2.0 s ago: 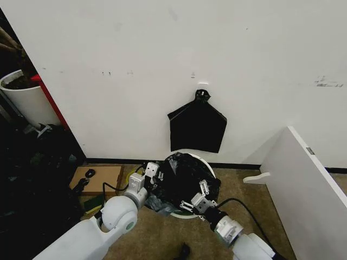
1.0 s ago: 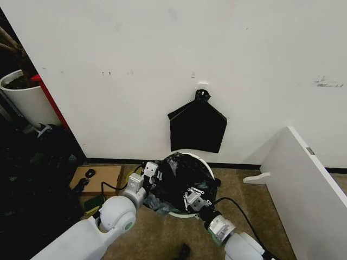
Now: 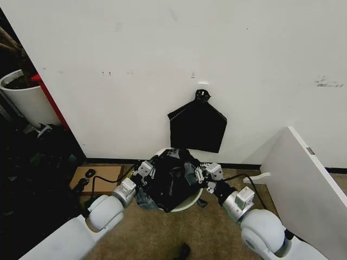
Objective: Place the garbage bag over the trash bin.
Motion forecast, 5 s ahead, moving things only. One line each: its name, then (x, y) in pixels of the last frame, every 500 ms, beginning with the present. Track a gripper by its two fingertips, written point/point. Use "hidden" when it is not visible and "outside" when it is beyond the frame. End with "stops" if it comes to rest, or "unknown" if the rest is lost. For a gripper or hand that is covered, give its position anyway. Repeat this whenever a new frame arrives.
black garbage bag: (169, 180) (169, 182) (170, 180) (167, 182) (162, 183) (160, 178) (164, 175) (165, 176) (165, 176) (165, 175) (168, 174)
robot's left gripper: (158, 157)/(158, 157) (159, 161)/(160, 161) (159, 159)/(159, 159) (155, 159)/(155, 159) (151, 166)/(151, 166) (143, 164)/(143, 164) (150, 163)/(151, 163) (151, 163)/(152, 163) (152, 164)/(152, 164) (150, 163)/(150, 163) (147, 160)/(147, 160)
robot's right gripper: (189, 158)/(189, 158) (194, 158)/(194, 158) (203, 159)/(203, 159) (202, 165)/(202, 165) (206, 156)/(197, 159) (213, 166)/(192, 169) (195, 181)/(175, 183) (185, 183)/(173, 184) (184, 180)/(183, 180) (191, 178)/(191, 178) (210, 180)/(209, 180)

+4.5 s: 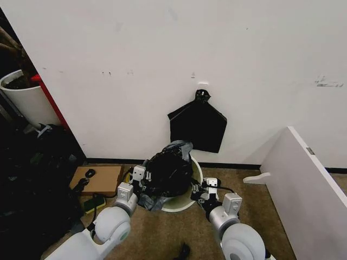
black garbage bag: (165, 175) (168, 174) (171, 172) (170, 175) (175, 184) (176, 185) (178, 187) (179, 188) (178, 188) (175, 185) (172, 181)
white trash bin: (171, 181) (170, 180) (168, 178) (167, 181) (173, 187) (175, 187) (176, 187) (177, 187) (175, 186) (173, 185) (170, 184)
robot's left gripper: (150, 163)/(150, 163) (147, 160)/(147, 160) (145, 160)/(145, 160) (143, 163)/(143, 164) (151, 169)/(151, 169) (153, 171)/(153, 171) (155, 168)/(155, 168) (156, 166)/(156, 166) (155, 164)/(155, 165) (149, 163)/(149, 163) (147, 165)/(148, 165)
robot's right gripper: (191, 178)/(191, 178) (210, 180)/(209, 180) (212, 180)/(212, 180) (219, 169)/(207, 172) (196, 168)/(182, 181) (193, 172)/(188, 175) (198, 169)/(197, 169) (214, 166)/(214, 166) (211, 170)/(210, 170) (228, 164)/(217, 164) (222, 171)/(206, 169)

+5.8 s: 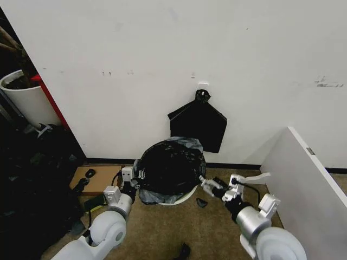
black garbage bag: (170, 171) (176, 172) (182, 175) (184, 176) (184, 175) (183, 174) (176, 175) (177, 175) (174, 172) (167, 167) (164, 166)
white trash bin: (169, 174) (175, 176) (180, 179) (182, 180) (182, 180) (182, 177) (179, 173) (182, 176) (179, 173) (171, 168) (168, 167)
robot's left gripper: (144, 161)/(144, 161) (149, 162)/(149, 162) (155, 164)/(155, 164) (157, 165)/(157, 165) (157, 164)/(157, 164) (155, 162)/(156, 162) (153, 162)/(153, 162) (154, 164)/(155, 164) (152, 165)/(152, 165) (144, 161)/(144, 161) (141, 159)/(142, 159)
robot's right gripper: (214, 179)/(198, 174) (199, 185)/(180, 201) (183, 197)/(167, 219) (180, 199)/(169, 213) (177, 206)/(175, 209) (174, 212)/(174, 212) (172, 221)/(172, 222) (184, 214)/(184, 214) (191, 208)/(189, 210) (191, 205)/(182, 218) (211, 185)/(190, 196)

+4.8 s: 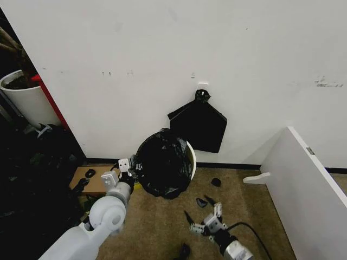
black garbage bag: (163, 164) (167, 169) (171, 172) (172, 171) (173, 171) (175, 169) (173, 168) (171, 168) (173, 169) (168, 179) (171, 182)
white trash bin: (166, 166) (171, 170) (175, 172) (176, 172) (176, 172) (174, 170) (172, 169) (171, 168) (174, 170) (169, 179) (171, 183)
robot's left gripper: (141, 159)/(141, 158) (144, 159)/(144, 159) (148, 161)/(148, 161) (149, 160)/(149, 160) (148, 160)/(148, 160) (146, 157)/(147, 157) (153, 158)/(153, 158) (146, 158)/(146, 158) (151, 155)/(151, 155) (146, 161)/(147, 161) (150, 162)/(150, 162)
robot's right gripper: (204, 196)/(187, 210) (208, 179)/(186, 188) (199, 181)/(183, 190) (195, 184)/(191, 186) (196, 181)/(196, 181) (209, 176)/(209, 176) (211, 177)/(211, 177) (219, 170)/(210, 172) (237, 156)/(216, 161) (233, 157)/(212, 170) (222, 160)/(204, 178)

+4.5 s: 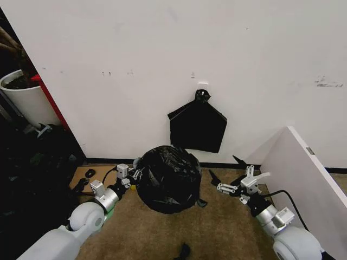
black garbage bag: (168, 179) (171, 182) (173, 186) (175, 187) (178, 187) (181, 190) (181, 193) (178, 190) (172, 184) (172, 178) (180, 176)
white trash bin: (169, 179) (171, 183) (173, 187) (175, 187) (177, 188) (178, 191) (179, 194) (176, 191) (171, 185) (172, 178) (181, 177)
robot's left gripper: (146, 161)/(147, 161) (150, 162)/(150, 162) (154, 166)/(154, 166) (155, 166)/(155, 166) (154, 167)/(154, 167) (156, 168)/(157, 168) (158, 168)/(158, 168) (153, 168)/(153, 168) (151, 166)/(152, 166) (146, 164)/(146, 164) (157, 162)/(157, 162)
robot's right gripper: (233, 157)/(212, 170) (222, 160)/(204, 178) (218, 158)/(200, 175) (215, 157)/(203, 167) (211, 161)/(210, 162) (212, 165)/(212, 165) (212, 170)/(212, 170) (216, 166)/(209, 170) (225, 164)/(209, 174) (229, 162)/(211, 163) (200, 181)/(195, 181)

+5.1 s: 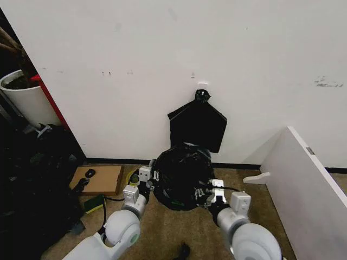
black garbage bag: (182, 177) (186, 181) (190, 184) (191, 186) (192, 187) (194, 189) (190, 186) (190, 186) (194, 190) stops
white trash bin: (183, 178) (187, 181) (190, 185) (191, 186) (192, 188) (194, 189) (190, 186) (190, 187) (194, 191) stops
robot's left gripper: (158, 162)/(158, 162) (163, 165)/(163, 166) (164, 167)/(165, 167) (166, 169)/(166, 169) (167, 169)/(167, 169) (168, 170)/(168, 170) (165, 168)/(165, 168) (163, 167)/(163, 167) (168, 171)/(168, 171) stops
robot's right gripper: (196, 184)/(193, 184) (185, 183)/(185, 183) (180, 180)/(180, 180) (181, 180)/(181, 180) (183, 178)/(183, 178) (182, 177)/(182, 177) (184, 177)/(183, 177) (181, 175)/(181, 175) (184, 174)/(184, 174) (189, 175)/(189, 175) (191, 181)/(191, 181)

